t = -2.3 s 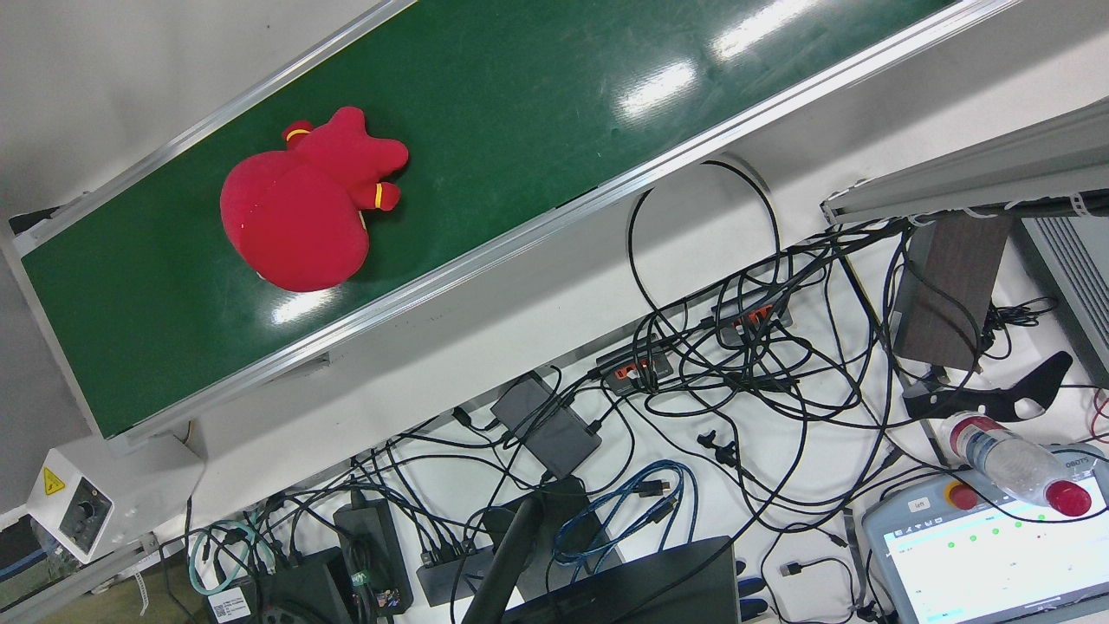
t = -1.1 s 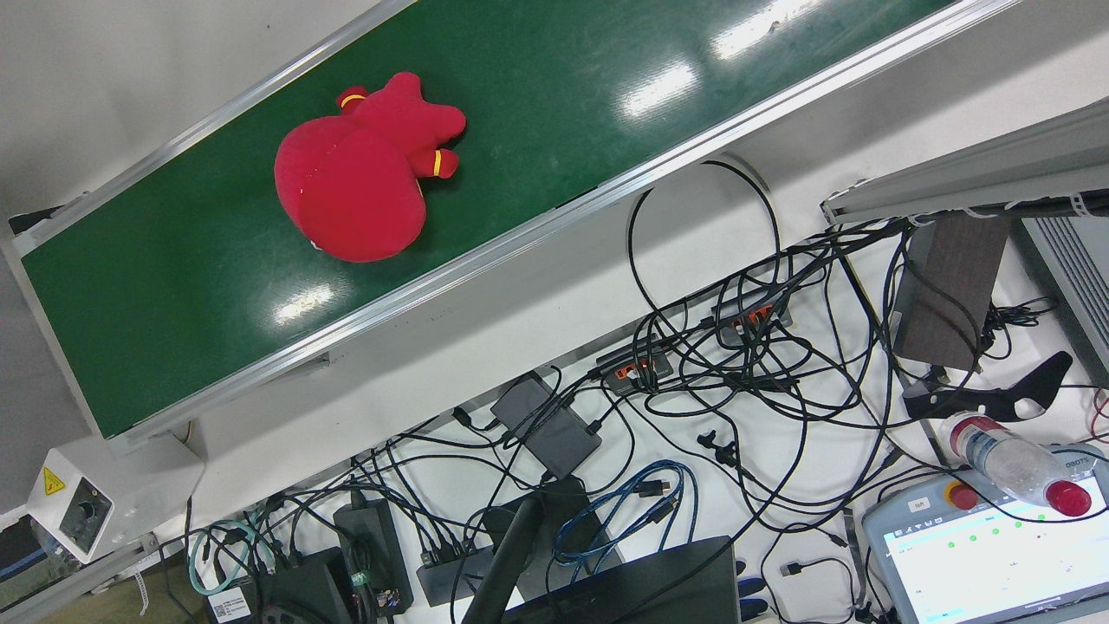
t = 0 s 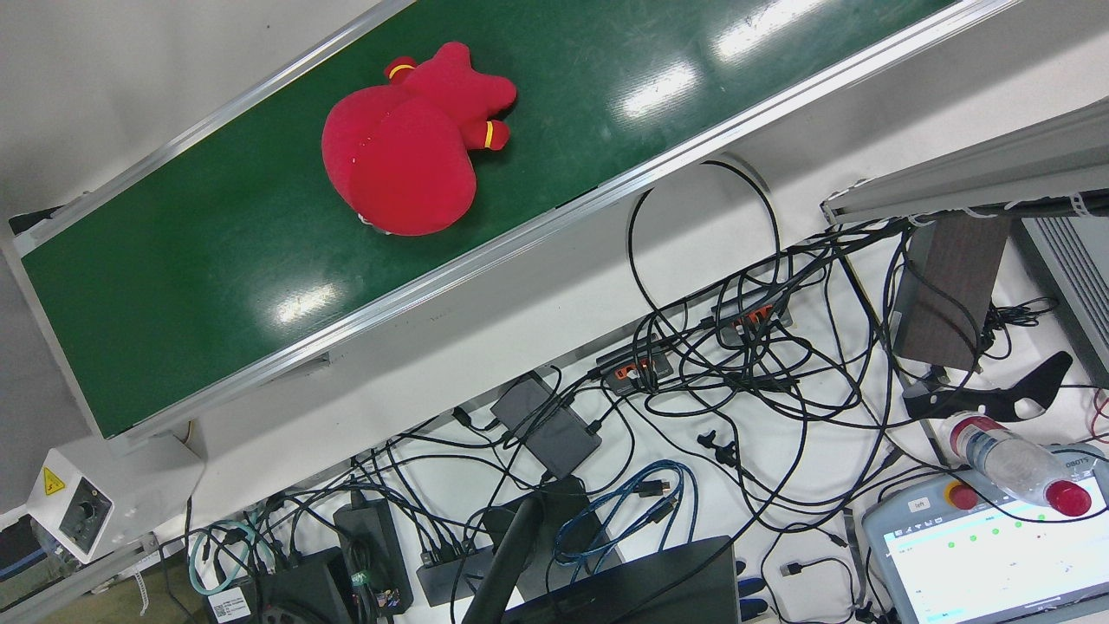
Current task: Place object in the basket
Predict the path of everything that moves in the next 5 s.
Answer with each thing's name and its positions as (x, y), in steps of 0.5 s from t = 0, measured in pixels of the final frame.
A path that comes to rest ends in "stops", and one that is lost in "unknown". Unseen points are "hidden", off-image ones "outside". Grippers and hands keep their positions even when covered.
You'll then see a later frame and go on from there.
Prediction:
red plush toy: (414, 142) (430, 132) (448, 121) (471, 108) (501, 93) (531, 78) (561, 63) (586, 52) (612, 42) (638, 33) (666, 26)

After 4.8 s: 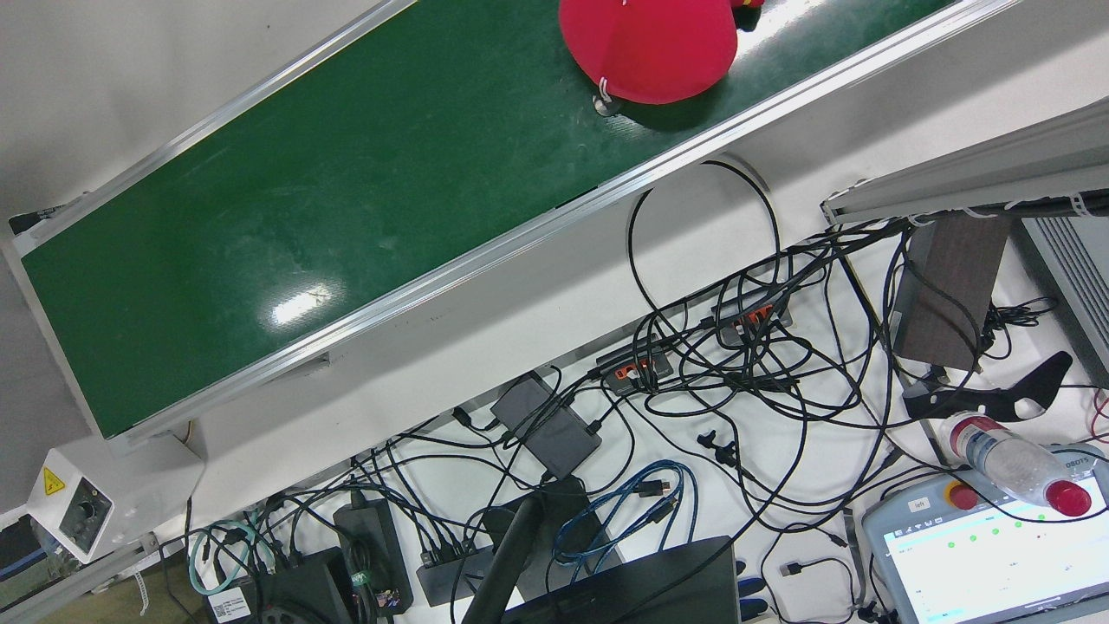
red plush toy: (653, 28) (683, 23) (712, 18) (742, 14) (772, 10) (801, 6) (820, 3) hidden hidden hidden hidden

